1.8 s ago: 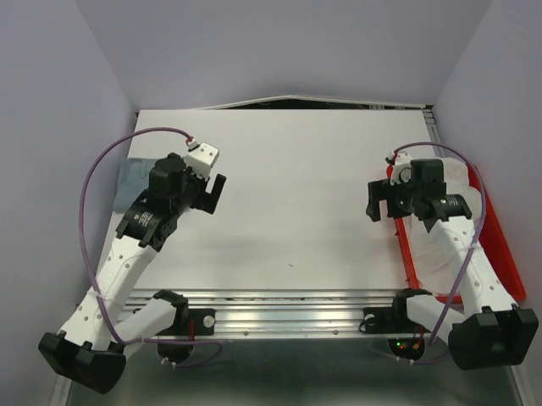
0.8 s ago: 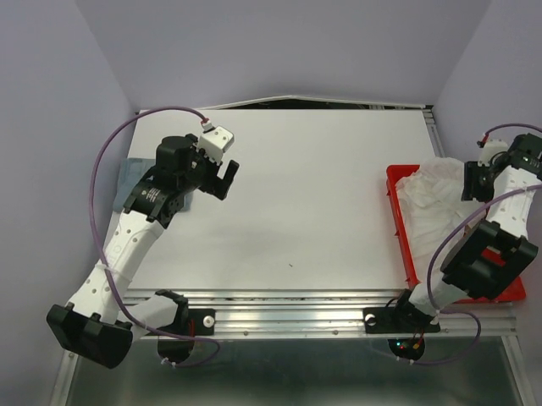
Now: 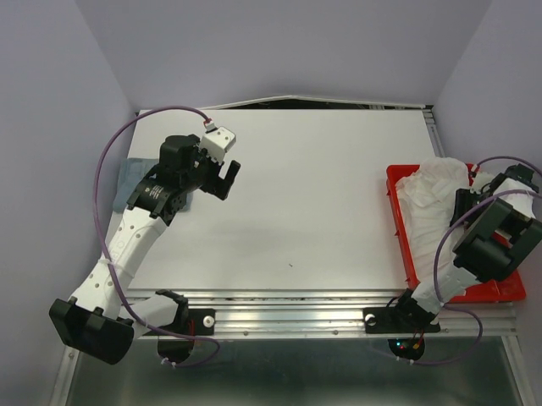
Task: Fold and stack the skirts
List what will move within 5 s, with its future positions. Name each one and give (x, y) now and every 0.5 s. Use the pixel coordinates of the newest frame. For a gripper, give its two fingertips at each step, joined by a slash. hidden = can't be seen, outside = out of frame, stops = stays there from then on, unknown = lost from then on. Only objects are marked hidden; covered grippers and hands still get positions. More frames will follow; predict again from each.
white ruffled skirt: (440, 222) (449, 194) (458, 166) (345, 194) (264, 228) (263, 231) (263, 232) (263, 232) (268, 234) (276, 238) (282, 240)
robot's left gripper: (208, 163)/(233, 180) (208, 163)/(233, 180) (204, 163)/(231, 178) (187, 155)/(214, 164) (202, 176)/(221, 188) (225, 192)/(238, 211) (288, 218)/(288, 240) (296, 232)/(294, 246) (279, 230)/(279, 230) (243, 235)/(243, 235) (247, 236)/(246, 242)
robot's right gripper: (452, 226)/(468, 229) (456, 224)/(456, 224) (492, 122)/(492, 122) (320, 144)/(320, 144) (292, 243)/(292, 243) (311, 210)/(321, 199) (305, 210)/(310, 206) (307, 202)/(307, 202) (329, 191)/(329, 191) (333, 194)/(346, 187) (314, 223)/(322, 211)

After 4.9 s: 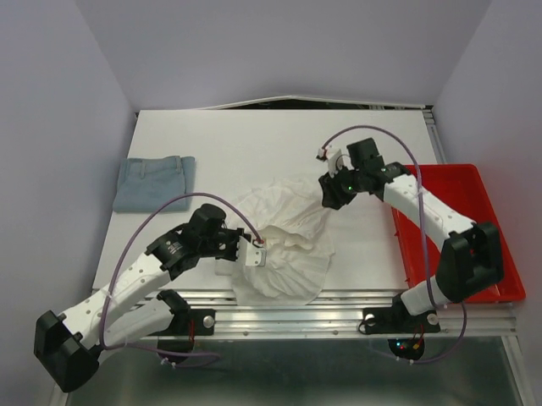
white ruffled skirt: (282, 240) (280, 241) (279, 241) (278, 241) (277, 240) (274, 241) (270, 242) (270, 242) (270, 242) (271, 232) (271, 161)
robot's left gripper: (245, 239)/(245, 242) (246, 232)/(249, 248) (237, 232)/(239, 248) (236, 237)/(234, 253) (243, 237)/(243, 237) (237, 226)/(237, 226) (238, 227)/(238, 227) (237, 226)/(237, 226) (237, 226)/(237, 226) (234, 224)/(234, 224) (226, 133)/(226, 133)
robot's right gripper: (323, 205)/(330, 197) (319, 238)/(326, 223) (310, 248)/(316, 220) (310, 254)/(315, 226) (308, 255)/(312, 228) (309, 247)/(313, 229) (297, 242)/(302, 225) (294, 248)/(299, 231) (294, 240)/(297, 231) (301, 235)/(301, 235) (317, 122)/(318, 122)

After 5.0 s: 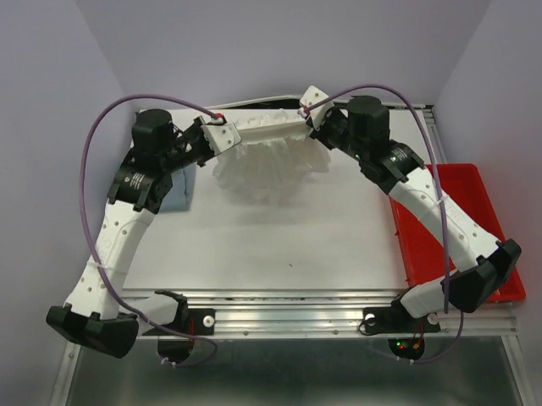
white ruffled skirt: (271, 156) (273, 168) (272, 125) (277, 139) (279, 172) (274, 193) (279, 239) (286, 250) (286, 204) (288, 186) (284, 224)
robot's left gripper: (225, 133)/(225, 133) (240, 209)/(240, 209) (235, 84)/(235, 84) (240, 175)/(240, 175) (237, 197)/(237, 197) (231, 182)/(231, 182) (221, 218)/(221, 218) (241, 209)/(241, 209) (232, 166)/(232, 166) (204, 217)/(204, 217) (238, 179)/(238, 179)
robot's right gripper: (318, 119)/(318, 119) (323, 198)/(323, 198) (324, 83)/(325, 82) (316, 177)/(316, 177) (321, 192)/(322, 191) (324, 175)/(324, 175) (360, 200)/(360, 199) (327, 198)/(327, 198) (335, 140)/(335, 140) (375, 187)/(375, 187) (322, 185)/(322, 185)

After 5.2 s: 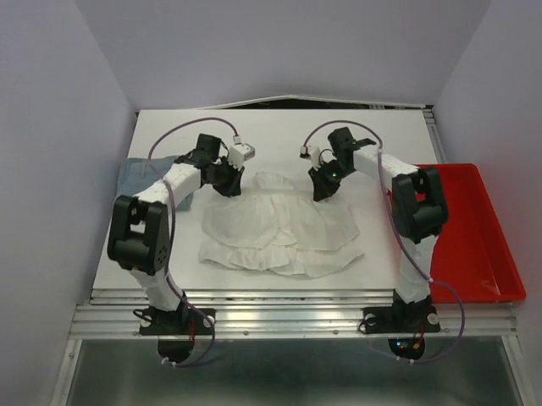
white ruffled skirt: (279, 228) (283, 213) (282, 211) (274, 225) (266, 239) (263, 245) (263, 245) (264, 245) (267, 248) (268, 238) (267, 234)
robot's left gripper: (239, 192)/(239, 192) (239, 169)/(239, 169) (219, 146)/(232, 153) (229, 194)/(238, 200) (240, 183)/(249, 191) (239, 195)/(247, 200) (246, 200)/(252, 205) (246, 184)/(254, 194) (253, 209)/(256, 213) (266, 179)/(274, 187) (249, 177)/(260, 193)
robot's right gripper: (319, 199)/(319, 199) (316, 170)/(317, 170) (331, 174)/(341, 167) (328, 218)/(329, 218) (306, 237)/(311, 232) (309, 221)/(317, 215) (311, 237)/(315, 235) (314, 236)/(314, 236) (317, 245)/(317, 245) (308, 244)/(316, 241) (316, 218)/(325, 212)

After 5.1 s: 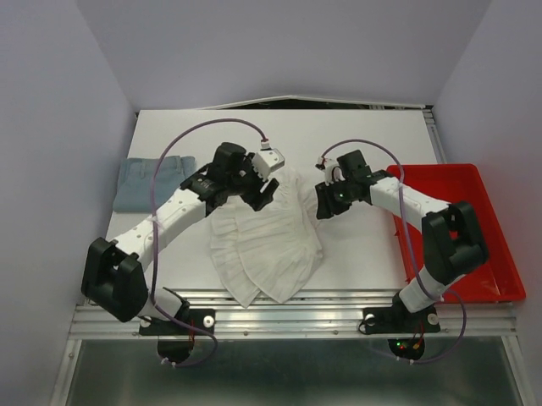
white ruffled skirt: (267, 234) (265, 231) (265, 231) (264, 230) (261, 232) (258, 235) (259, 234) (262, 234) (262, 235) (264, 229) (271, 217)
robot's left gripper: (260, 183)/(273, 199) (295, 197)/(314, 205) (291, 204)/(304, 209) (296, 207)/(301, 209) (295, 208)/(295, 208) (286, 200)/(286, 200) (298, 209)/(298, 209) (290, 190)/(304, 210) (230, 226)/(239, 241) (241, 214)/(249, 224) (242, 194)/(251, 212)
robot's right gripper: (318, 216)/(325, 213) (325, 201)/(330, 200) (324, 202)/(330, 201) (322, 201)/(330, 199) (315, 201)/(320, 200) (272, 203)/(276, 202) (329, 190)/(337, 189) (339, 191)/(353, 179) (297, 215)/(301, 201) (296, 233)/(299, 226) (303, 223)/(313, 197)

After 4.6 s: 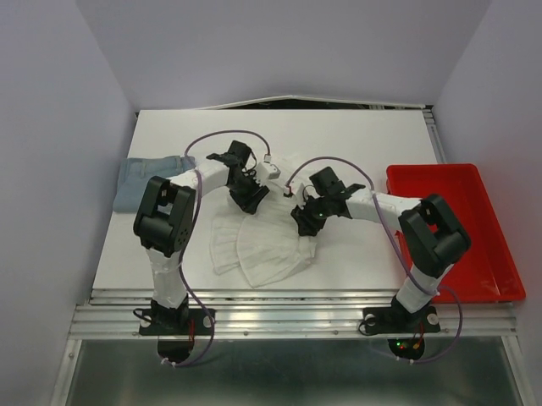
white ruffled skirt: (266, 223) (272, 215) (279, 207) (279, 207) (279, 207) (279, 207) (279, 208) (280, 213) (279, 211) (285, 203) (288, 198)
robot's left gripper: (248, 203)/(255, 213) (237, 193)/(245, 215) (228, 231)/(229, 257) (231, 235)/(229, 258) (228, 236)/(225, 256) (229, 246)/(226, 267) (230, 253)/(230, 253) (218, 244)/(218, 244) (235, 185)/(235, 185) (274, 139)/(274, 139) (267, 147)/(279, 165)
robot's right gripper: (299, 234)/(303, 225) (305, 228)/(312, 199) (319, 257)/(312, 229) (304, 248)/(299, 230) (305, 251)/(299, 235) (307, 257)/(299, 240) (299, 249)/(299, 249) (301, 246)/(301, 246) (305, 224)/(305, 224) (325, 205)/(325, 205) (327, 204)/(327, 204)

